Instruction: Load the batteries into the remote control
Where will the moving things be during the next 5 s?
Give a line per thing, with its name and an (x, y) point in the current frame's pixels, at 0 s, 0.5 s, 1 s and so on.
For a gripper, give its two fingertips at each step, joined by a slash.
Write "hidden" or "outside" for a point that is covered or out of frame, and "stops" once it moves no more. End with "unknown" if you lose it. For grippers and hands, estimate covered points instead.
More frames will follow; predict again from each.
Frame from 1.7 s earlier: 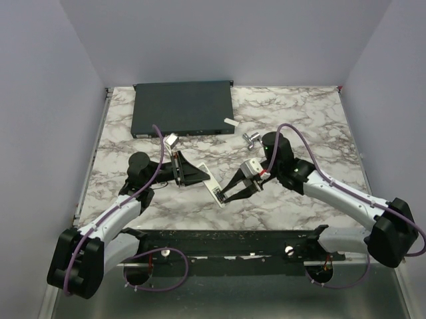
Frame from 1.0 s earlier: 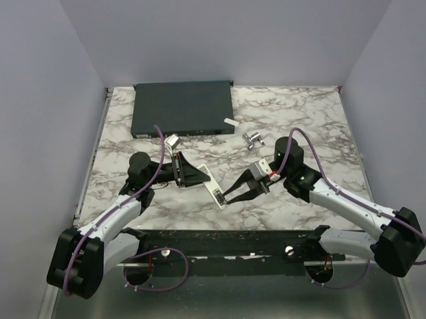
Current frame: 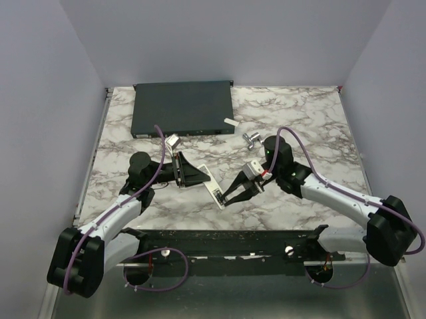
robot's right gripper: (225, 204)/(221, 198) (223, 202)/(220, 197) (222, 201)/(219, 196) (220, 198)/(218, 194) (217, 195)/(215, 191) (218, 195)/(216, 191) (219, 193)/(217, 189) (228, 187)/(229, 172) (226, 182)/(235, 175) (227, 196)/(233, 194) (226, 194)/(230, 192)

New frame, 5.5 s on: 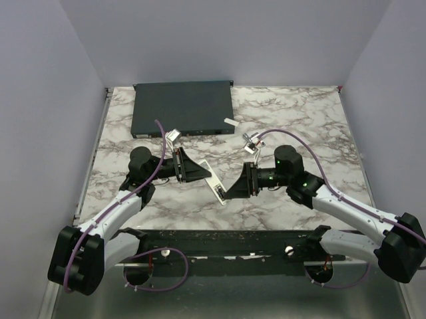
white remote control: (214, 182) (214, 182) (213, 183) (213, 183) (213, 183) (214, 183) (214, 181) (209, 172) (199, 164) (195, 162) (195, 163)
black battery: (222, 193) (222, 193) (221, 193) (221, 193) (221, 194) (222, 194) (222, 191) (219, 179) (210, 169) (207, 166) (207, 168)
robot's left gripper: (211, 174)/(211, 173) (211, 174)/(211, 173) (210, 174)/(211, 173) (210, 174)/(211, 174) (210, 175)/(210, 174) (210, 175)/(210, 175) (210, 174)/(210, 173) (204, 162)/(205, 161) (191, 156)/(191, 155) (187, 158)/(188, 156) (187, 157)/(188, 156)
robot's right gripper: (225, 196)/(227, 194) (224, 195)/(226, 194) (224, 196)/(225, 195) (223, 196)/(226, 194) (222, 192)/(225, 189) (221, 192)/(223, 190) (220, 186)/(225, 182) (229, 169)/(236, 169) (244, 141)/(254, 148) (245, 129)/(252, 135) (238, 122)/(245, 128)

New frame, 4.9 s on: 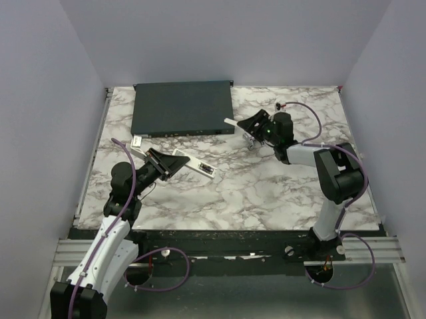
white remote control: (194, 163) (196, 163) (196, 164) (196, 164) (196, 164) (196, 164) (196, 164) (195, 164) (194, 162) (194, 155) (195, 148)
white battery cover: (232, 122) (232, 122) (232, 122) (232, 122) (232, 122) (232, 122) (231, 122) (230, 121) (236, 108) (232, 122) (228, 135)
black battery: (206, 167) (208, 169) (208, 169) (207, 169) (207, 169) (207, 169) (207, 169) (207, 169) (206, 167) (207, 159) (208, 151)
robot's left gripper: (187, 158)/(188, 157) (188, 158)/(189, 157) (189, 158)/(190, 157) (189, 158)/(189, 157) (189, 158)/(189, 157) (189, 158)/(189, 157) (189, 158)/(189, 157) (189, 158)/(189, 157) (186, 156)/(187, 155) (181, 146)/(180, 145) (186, 141)/(185, 140)
robot's right gripper: (239, 123)/(246, 129) (237, 124)/(244, 131) (237, 123)/(242, 130) (236, 124)/(239, 129) (235, 122)/(239, 127) (236, 122)/(238, 126) (236, 123)/(237, 125) (235, 122)/(235, 122) (242, 109)/(242, 110) (264, 106)/(264, 107) (244, 136)/(244, 136)

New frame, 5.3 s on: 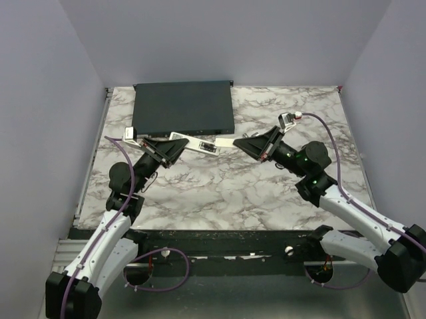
white battery cover: (226, 143) (217, 143) (213, 141) (210, 138) (209, 137) (207, 138) stops
black battery: (208, 146) (208, 143) (206, 141) stops
robot's right gripper: (235, 140)/(235, 141) (225, 143)/(225, 143) (222, 142)/(222, 142) (218, 138)/(218, 138) (217, 137)/(217, 137) (217, 137)/(217, 137) (214, 142)/(214, 142) (215, 142)/(215, 142) stops

